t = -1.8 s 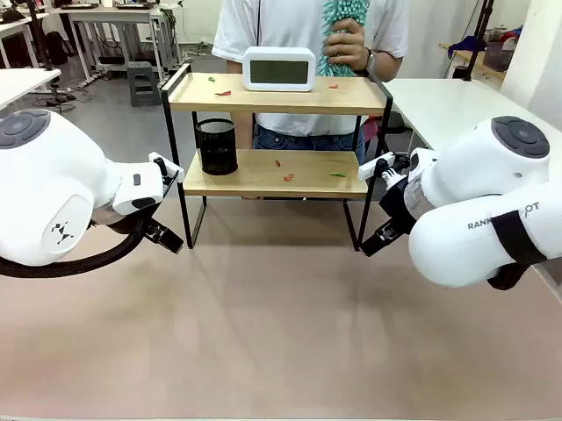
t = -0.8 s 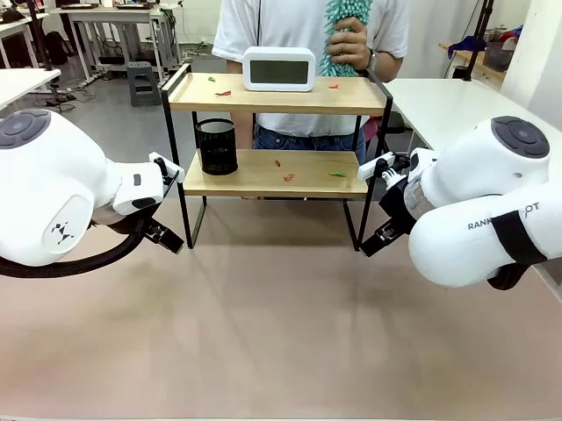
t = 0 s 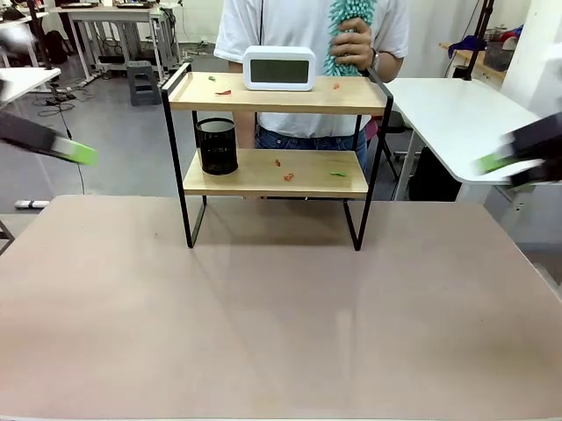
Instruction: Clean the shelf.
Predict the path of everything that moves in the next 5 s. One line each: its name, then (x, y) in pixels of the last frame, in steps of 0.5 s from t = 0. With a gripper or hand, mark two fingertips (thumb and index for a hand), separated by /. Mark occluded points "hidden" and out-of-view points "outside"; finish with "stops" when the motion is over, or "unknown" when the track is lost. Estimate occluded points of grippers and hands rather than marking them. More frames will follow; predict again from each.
teal microfiber duster: (350, 35) (357, 35) (409, 78) (450, 112) (454, 112) (455, 113) (454, 113) (453, 113) (454, 113) (460, 117) (467, 120)
hand on the right: (346, 24)/(339, 26) (356, 25)/(350, 29) (395, 61)/(385, 84) (428, 88)/(413, 128) (431, 87)/(417, 129) (432, 88)/(419, 130) (431, 88)/(418, 130) (429, 88)/(416, 130) (422, 94)/(410, 132) (392, 125)/(388, 150) (362, 156)/(366, 168)
robot's left gripper: (113, 172)/(102, 167) outside outside outside stops
robot's right gripper: (490, 189)/(462, 175) outside outside outside outside outside/(557, 87) (487, 146)/(482, 97) (462, 138)/(460, 102) (467, 128)/(467, 105) (465, 123)/(465, 117) (474, 127)/(474, 120)

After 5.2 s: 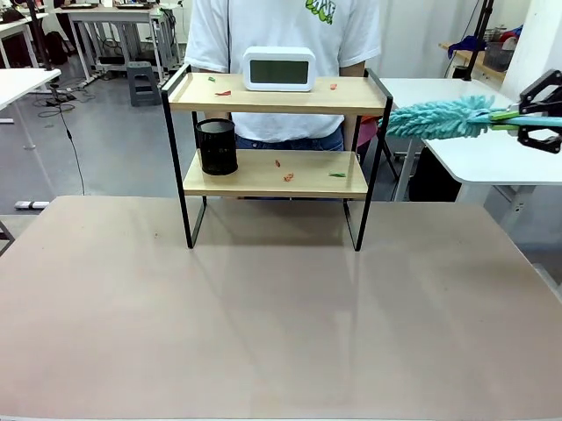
teal microfiber duster: (475, 120) (522, 133) (531, 145) (530, 144) (528, 143) (521, 112) (493, 51) (426, 51) (415, 56) (404, 60) (385, 65)
white digital clock: (279, 69) (279, 69) (279, 69) (279, 46) (279, 23) (279, 9) (285, 8) (302, 7) hidden hidden hidden
hand on the right: (348, 162)/(353, 171) (339, 163)/(344, 174) (316, 145)/(312, 156) (307, 93)/(295, 101) (299, 41)/(278, 47) (294, 10)/(268, 13) (299, 8)/(273, 11) (318, 4)/(293, 5) (329, 3)/(304, 3) (341, 1)/(314, 1) (351, 0)/(323, 0)
robot's right gripper: (487, 127)/(487, 120) outside outside outside outside outside (560, 82)/(555, 81) (476, 78)/(471, 79) (460, 77)/(454, 78) (435, 76)/(429, 77) (415, 94)/(409, 95)

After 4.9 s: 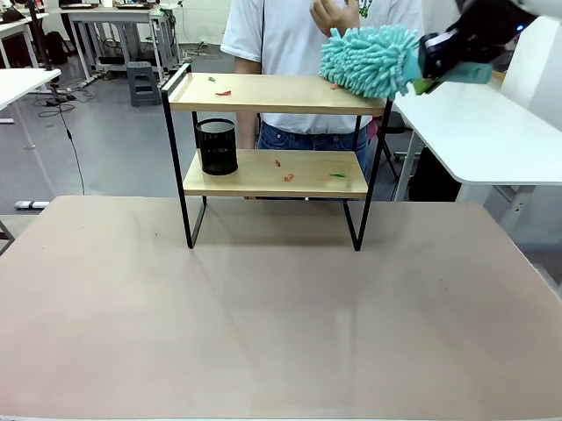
teal microfiber duster: (395, 64) (344, 71) (290, 63) (262, 63) (294, 74) (322, 63) (410, 27) (457, 56) (490, 101) (523, 146) (530, 156)
black mesh pen holder: (217, 146) (217, 146) (217, 146) (217, 146) (217, 146) (217, 146) (217, 146) (217, 146) (217, 146) (217, 146) (239, 119)
small green scrap: (212, 79) (212, 79) (212, 79) hidden hidden (179, 310) stops
red scrap: (224, 93) (224, 93) (224, 93) (220, 93) hidden (300, 339) stops
orange scrap: (334, 87) (296, 87) (248, 85) (216, 87) hidden (213, 325) stops
hand on the right: (350, 0)/(323, 0) (351, 0)/(323, 0) (337, 1)/(316, 0) (334, 6)/(312, 3) (343, 1)/(315, 1) outside (338, 13)/(312, 18) (316, 40)/(294, 48) (288, 74)/(272, 87) (260, 107)/(250, 126) (259, 109)/(248, 123)
robot's right gripper: (423, 89)/(417, 89) (373, 97)/(367, 97) (316, 85)/(310, 85) (289, 87)/(284, 87) (347, 95)/(342, 94) (423, 103)/(426, 100) (477, 87)/(480, 82) outside outside outside outside

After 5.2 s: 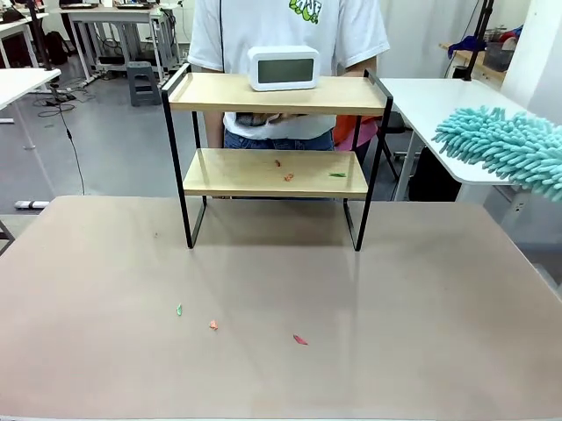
teal microfiber duster: (530, 156) (530, 156) (495, 193) (426, 182) (423, 184) (391, 177) (375, 169) (367, 171) (357, 178) (329, 179) (298, 186)
black mesh pen holder: (250, 105) (291, 5) (289, 9) (282, 12) (295, 8) (320, 5) (339, 5) (349, 5) (340, 4) (317, 4) (312, 5)
thin red scrap: (278, 163) (278, 163) (278, 163) (278, 163) (278, 163) (278, 163) (278, 163) (278, 163) (278, 163) (266, 163) (231, 177)
crumpled orange scrap: (288, 177) (288, 177) (288, 177) (288, 177) (288, 177) (288, 177) (288, 177) (288, 177) (288, 177) hidden (234, 197)
hand on the right: (262, 107)/(249, 118) (313, 0)/(299, 3) (310, 0)/(297, 6) (304, 2)/(290, 1) (317, 0)/(301, 6) (342, 0)/(326, 4) (362, 0)/(345, 3) (372, 0)/(355, 4) (362, 0)/(346, 3) (339, 0)/(322, 3) (335, 0)/(318, 3)
robot's right gripper: outside outside outside (471, 217)/(467, 216) (479, 223)/(475, 221) (418, 207)/(413, 206) (393, 201)/(389, 200) (385, 206)/(380, 204) (379, 215)/(374, 213) (351, 220)/(346, 219) (321, 215)/(317, 214)

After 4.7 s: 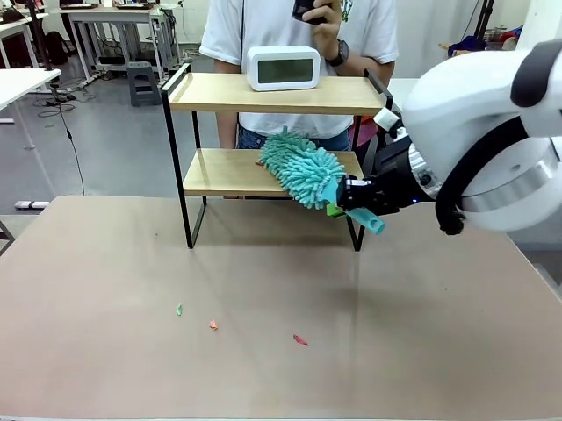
teal microfiber duster: (314, 178) (286, 192) (346, 190) (405, 189) (498, 187) (508, 190) (505, 191) (497, 180) (479, 151) (426, 207) (408, 217)
black mesh pen holder: (309, 4) (314, 5) (319, 6) (324, 6) (323, 8) (297, 32) (255, 93) (228, 137) (230, 141) stops
thin red scrap: (259, 163) (212, 187) (212, 224) (212, 262) (212, 269) stops
crumpled orange scrap: hidden (234, 197) (232, 227) (229, 257) (228, 263) stops
hand on the right: (331, 0)/(314, 3) (337, 0)/(321, 3) (342, 0)/(326, 4) (348, 0)/(331, 4) (346, 0)/(329, 7) (315, 29)/(300, 34) (271, 83)/(259, 93) (244, 118)/(233, 132) outside (364, 168)/(367, 180) outside
robot's left gripper: outside outside outside outside outside outside outside outside (11, 174)/(39, 194) (82, 201)/(106, 216) (109, 182)/(134, 203)
robot's right gripper: (336, 215)/(332, 214) (317, 227)/(313, 225) (362, 250)/(360, 248) (466, 236)/(468, 232) outside outside outside outside outside outside (559, 250)/outside

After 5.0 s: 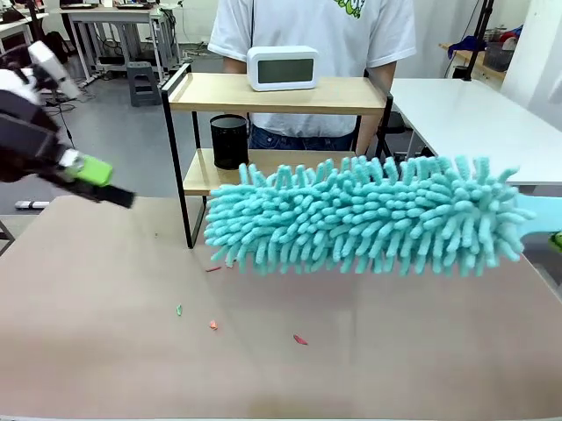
teal microfiber duster: (408, 217) (386, 232) (364, 247) (362, 253) (362, 253) (362, 255) (347, 251) (310, 230) (272, 209) (84, 58) (28, 126)
robot's left gripper: (109, 182)/(134, 203) (229, 187)/(248, 211) (252, 236)/(274, 254) (268, 275)/(276, 279) (273, 277)/(274, 277) (272, 280)/(276, 282) (266, 293)/(270, 294) (252, 297)/(256, 297) (194, 247)/(200, 248) (14, 76)/(24, 84) outside
robot's right gripper: (559, 250)/outside (499, 269)/(504, 267) (491, 264)/(496, 261) (490, 269)/(495, 266) (491, 268)/(496, 265) (487, 269)/(509, 256) (482, 250)/(521, 222) (486, 191)/(508, 143) (497, 201)/(505, 155) (498, 190)/(509, 143) (498, 192)/(509, 144)

